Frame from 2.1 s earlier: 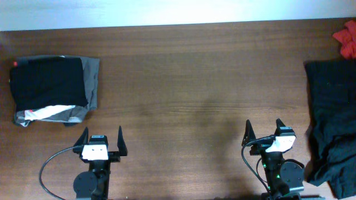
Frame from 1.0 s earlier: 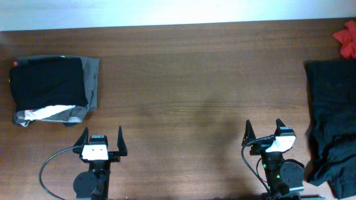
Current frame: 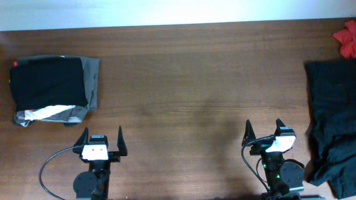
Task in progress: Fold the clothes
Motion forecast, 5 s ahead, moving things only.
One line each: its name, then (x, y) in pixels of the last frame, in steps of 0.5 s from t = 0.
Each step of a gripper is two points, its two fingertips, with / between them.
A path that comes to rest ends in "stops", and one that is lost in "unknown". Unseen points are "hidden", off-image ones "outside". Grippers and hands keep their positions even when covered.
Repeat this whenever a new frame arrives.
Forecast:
black shorts: (335, 122) (335, 122) (335, 122) (335, 122) (335, 122) (335, 122) (308, 118) (264, 110) (219, 103) (208, 103) (207, 104)
red t-shirt: (348, 41) (348, 41) hidden (348, 41) (348, 41) (348, 41) (343, 50) (335, 66) (328, 82) stops
robot's right gripper: (249, 121)/(277, 120) (286, 107)/(324, 112) (292, 49)/(333, 54) (313, 60)/(335, 68) (302, 73)/(320, 80) (306, 77)/(313, 80) (301, 77)/(301, 77) (227, 73)/(227, 73) (152, 105)/(153, 104) (166, 89)/(179, 82) (246, 63)/(259, 65)

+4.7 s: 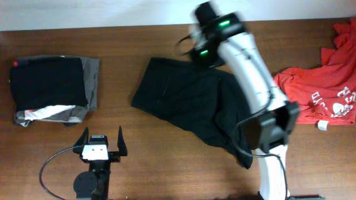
red t-shirt: (326, 85) (330, 84) (333, 83) (336, 83) (337, 87) stops
robot's right gripper: (197, 68)/(211, 64) (270, 75)/(281, 79) (299, 99)/(308, 106) (335, 100)/(345, 112) (287, 71)/(294, 75) (236, 88)/(236, 88) (216, 104)/(218, 104) (223, 119)/(226, 119) (247, 108)/(255, 108) (250, 89)/(263, 90) (234, 91)/(248, 91)

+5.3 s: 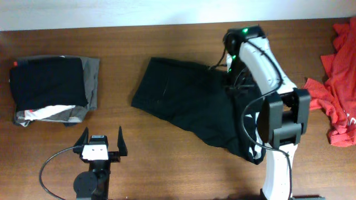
black shorts: (208, 105) (208, 105) (208, 105) (208, 105) (210, 101) (212, 96) stops
robot's left gripper: (88, 128)/(119, 127) (88, 128)/(119, 127) (88, 128)/(119, 127) (88, 128)/(119, 127) (88, 128)/(119, 127) (88, 128)/(119, 127) (86, 127)/(118, 125) (92, 127)/(122, 128) (92, 127)/(122, 128) (92, 127)/(122, 128) (96, 125)/(126, 128)
robot's right gripper: (229, 98)/(235, 98) (248, 106)/(255, 106) (250, 93)/(259, 94) (240, 92)/(241, 92) (240, 89)/(240, 89) (231, 81)/(237, 81) (243, 69)/(257, 68) (270, 76)/(286, 76) (264, 82)/(278, 86) (257, 81)/(268, 88) (262, 81)/(262, 81)

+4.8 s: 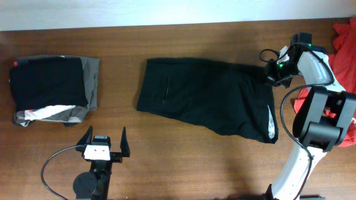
robot's left gripper: (92, 126)/(123, 127) (94, 117)/(125, 121) (117, 57)/(141, 60) (140, 64)/(151, 64) (148, 63)/(159, 64) (150, 64)/(159, 64) (148, 67)/(157, 66) (148, 62)/(152, 62) (143, 63)/(150, 61) (151, 64)/(158, 63) (153, 64)/(154, 64)

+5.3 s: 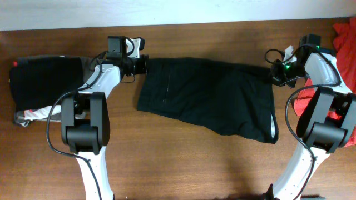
black shorts: (212, 96) (209, 95) (210, 95) (210, 96) (208, 97) (203, 107) (201, 108) (201, 110) (201, 112) stops
robot's left gripper: (153, 63)/(153, 63) (145, 59)/(145, 59) (140, 59)/(140, 59) (138, 83)/(138, 83) (132, 109)/(132, 109) (131, 139)/(131, 139) (130, 141)/(130, 141) (115, 154)/(133, 151) (130, 95)/(133, 95) (160, 65)/(160, 65) (162, 66)/(162, 66)
robot's right gripper: (266, 80)/(266, 80) (267, 82)/(267, 82) (274, 84)/(275, 84) (276, 99)/(276, 99) (265, 130)/(265, 130) (259, 148)/(259, 148) (255, 155)/(255, 155) (240, 159)/(268, 168) (246, 112)/(276, 119) (246, 90)/(247, 90) (259, 79)/(259, 79)

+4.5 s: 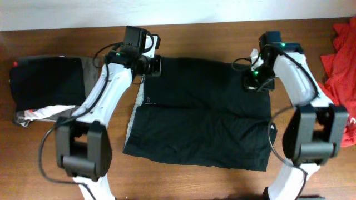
black shorts: (201, 113) (201, 113) (201, 113) (202, 105) (202, 95) (202, 93) (202, 93) (202, 93) (202, 94) (203, 96) (202, 98)
robot's left gripper: (160, 65)/(160, 65) (162, 66)/(162, 66) (160, 69)/(160, 69) (162, 54)/(162, 54) (154, 46)/(156, 46) (128, 47)/(148, 49) (130, 100)/(148, 100) (128, 120)/(146, 119) (136, 132)/(143, 131) (136, 144)/(136, 144) (125, 147)/(139, 146)
robot's right gripper: (246, 90)/(247, 90) (259, 79)/(259, 79) (257, 77)/(257, 77) (256, 61)/(256, 61) (248, 55)/(257, 55) (260, 67)/(280, 70) (246, 99)/(257, 100) (243, 110)/(254, 112) (243, 109)/(254, 111) (243, 112)/(255, 114) (244, 111)/(259, 114)

